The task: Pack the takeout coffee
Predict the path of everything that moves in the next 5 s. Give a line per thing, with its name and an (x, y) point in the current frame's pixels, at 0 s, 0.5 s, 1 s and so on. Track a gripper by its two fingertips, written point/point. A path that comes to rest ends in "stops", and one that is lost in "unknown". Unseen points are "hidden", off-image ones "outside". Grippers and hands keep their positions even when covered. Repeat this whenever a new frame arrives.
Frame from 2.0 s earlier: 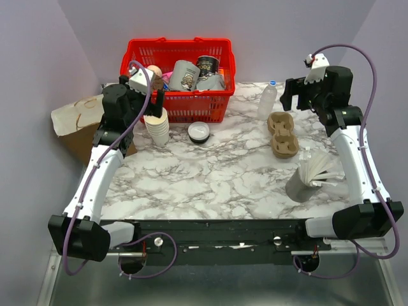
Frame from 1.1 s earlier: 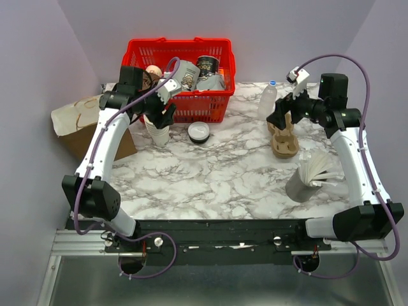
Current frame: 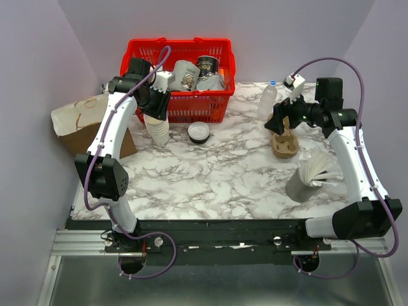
stack of white paper cups: (157, 127) (157, 127) (156, 128) (155, 129) (155, 130) (157, 129) (154, 125) (150, 126) (148, 124) (151, 129) (149, 135)
single white paper cup: (156, 121) (156, 121) (155, 122) (153, 123) (153, 124) (154, 123) (152, 120) (148, 121) (145, 120) (147, 124) (144, 130)
robot's left gripper: (159, 116)/(166, 119) (161, 119)/(165, 120) (162, 121)/(165, 122) (163, 122)/(163, 122) (159, 119)/(159, 119) (158, 123)/(158, 123) (154, 114)/(154, 114) (147, 111)/(147, 111) (147, 109)/(147, 109) (148, 112)/(148, 112) (147, 114)/(147, 114)
robot's right gripper: (266, 125)/(280, 113) (266, 125)/(280, 113) (265, 125)/(280, 113) (265, 125)/(280, 113) (265, 125)/(279, 114) (264, 124)/(278, 114) (263, 126)/(278, 115) (259, 124)/(274, 115) (199, 103)/(214, 99) (163, 106)/(177, 108) (150, 114)/(163, 117)

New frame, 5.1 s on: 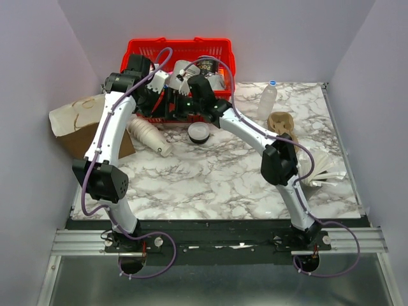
stack of white paper cups: (149, 136) (149, 136) (149, 136) (149, 136) (148, 136) (147, 137) (153, 137) (172, 144) (190, 164) (204, 176) (204, 176)
single white paper cup: (143, 132) (143, 132) (143, 132) (143, 132) (142, 132) (141, 132) (147, 134) (165, 145) (182, 163) (195, 173) (196, 173)
robot's left gripper: (146, 115)/(148, 116) (135, 119)/(152, 126) (120, 93)/(144, 95) (122, 96)/(146, 97) (123, 102)/(147, 104) (118, 104)/(144, 106) (119, 104)/(144, 108) (132, 108)/(154, 116) (146, 140)/(164, 147) (154, 153)/(169, 158) (173, 161)/(183, 162)
robot's right gripper: (152, 116)/(165, 119) (176, 130)/(186, 116) (157, 142)/(167, 127) (151, 147)/(163, 133) (153, 150)/(163, 138) (155, 151)/(164, 140) (164, 148)/(173, 137) (178, 143)/(186, 131) (204, 174)/(209, 162) (207, 184)/(212, 167) (208, 186)/(212, 169)

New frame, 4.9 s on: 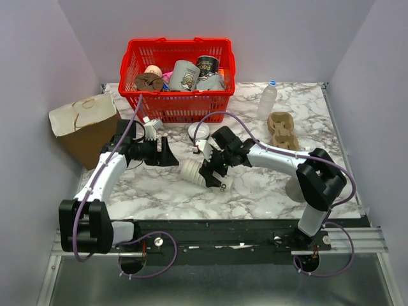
stack of white paper cups: (205, 175) (203, 177) (200, 167) (185, 144) (158, 127) (155, 126) (157, 129) (155, 129) (156, 133) (159, 135) (159, 135)
single white paper cup: (196, 173) (195, 175) (192, 162) (180, 139) (155, 122) stops
robot's left gripper: (168, 161)/(179, 162) (184, 165)/(190, 165) (191, 161)/(191, 161) (180, 137)/(180, 137) (160, 121)/(160, 121) (158, 122)/(159, 123) (158, 123)/(162, 127) (160, 125)/(160, 125) (157, 120)/(157, 120) stops
robot's right gripper: (206, 186)/(211, 168) (208, 186)/(213, 169) (209, 179)/(213, 161) (228, 151)/(235, 131) (226, 152)/(234, 132) (220, 150)/(228, 133) (216, 146)/(225, 130) (196, 130)/(208, 119) (163, 123)/(177, 120) (159, 123)/(172, 124) (158, 123)/(170, 125)

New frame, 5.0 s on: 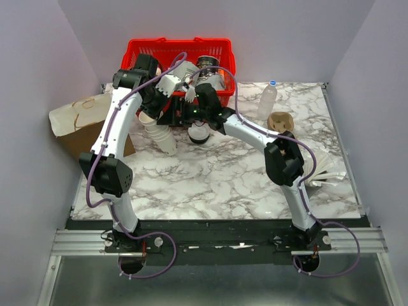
single white paper cup: (153, 124) (153, 124) (152, 122) (152, 124) (152, 126) (151, 126) (150, 126) (150, 117) (150, 113) (143, 107) (139, 108)
robot's left gripper: (158, 118)/(158, 118) (159, 118)/(159, 118) (158, 117)/(158, 117) (156, 121)/(156, 121) (157, 122)/(157, 122) (158, 122)/(158, 122) (157, 122)/(157, 122) (154, 114)/(154, 114) (153, 107)/(153, 107) (144, 102)/(144, 102) (140, 101)/(140, 101)
robot's right gripper: (158, 123)/(170, 125) (158, 123)/(170, 126) (159, 127)/(172, 129) (162, 132)/(173, 133) (161, 129)/(171, 132) (158, 126)/(169, 129) (159, 126)/(171, 128) (160, 128)/(173, 129) (166, 130)/(179, 129) (189, 148)/(195, 136) (177, 170)/(177, 170)

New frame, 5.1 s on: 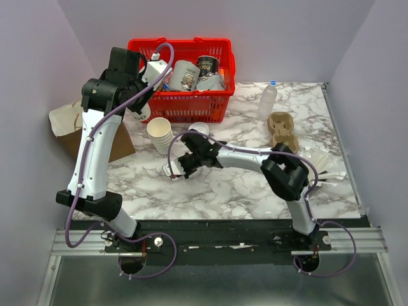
stack of white paper cups: (160, 136) (160, 134) (161, 127) stops
single white paper cup: (138, 108) (135, 112) (140, 135) (142, 149) hidden (142, 150) (142, 150) (142, 151) (143, 152) (178, 149) (194, 145)
robot's left gripper: (140, 102)/(140, 102) (136, 104)/(136, 104) (134, 103)/(134, 103) (135, 127)/(146, 137) (141, 149)/(150, 161) (147, 144)/(151, 150) (141, 142)/(145, 146) (143, 147)/(144, 148) (144, 149)/(144, 149) (168, 146)/(168, 146) (183, 140)/(183, 140)
robot's right gripper: (175, 171)/(175, 171) (162, 154)/(162, 154) (164, 150)/(164, 150) (190, 168)/(188, 163) (219, 157)/(219, 145) (229, 150)/(232, 139) (232, 150)/(235, 138) (232, 150)/(235, 138) (232, 150)/(235, 138) (228, 147)/(229, 131) (211, 145)/(210, 131)

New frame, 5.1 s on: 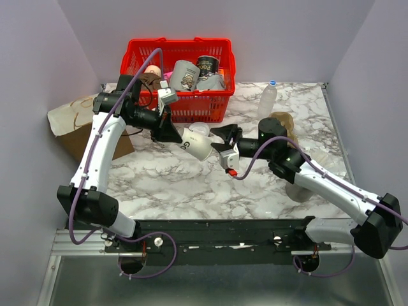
single white paper cup: (196, 144) (197, 147) (199, 149) (200, 152) (214, 162) (226, 170) (232, 175) stops
robot's left gripper: (183, 140)/(183, 140) (183, 141)/(183, 141) (183, 141)/(183, 141) (184, 142)/(185, 145) (168, 117)/(177, 127) (165, 118)/(175, 128) (165, 117)/(176, 127) (166, 118)/(177, 128) (183, 124)/(193, 135) (201, 129)/(206, 135) (209, 126)/(212, 129)
robot's right gripper: (211, 144)/(210, 130) (216, 147)/(215, 133) (213, 151)/(211, 139) (209, 141)/(209, 141) (216, 145)/(216, 145) (230, 162)/(230, 162) (236, 167)/(237, 165) (231, 167)/(232, 157) (255, 137)/(265, 119) (255, 135)/(269, 121) (255, 132)/(269, 119)

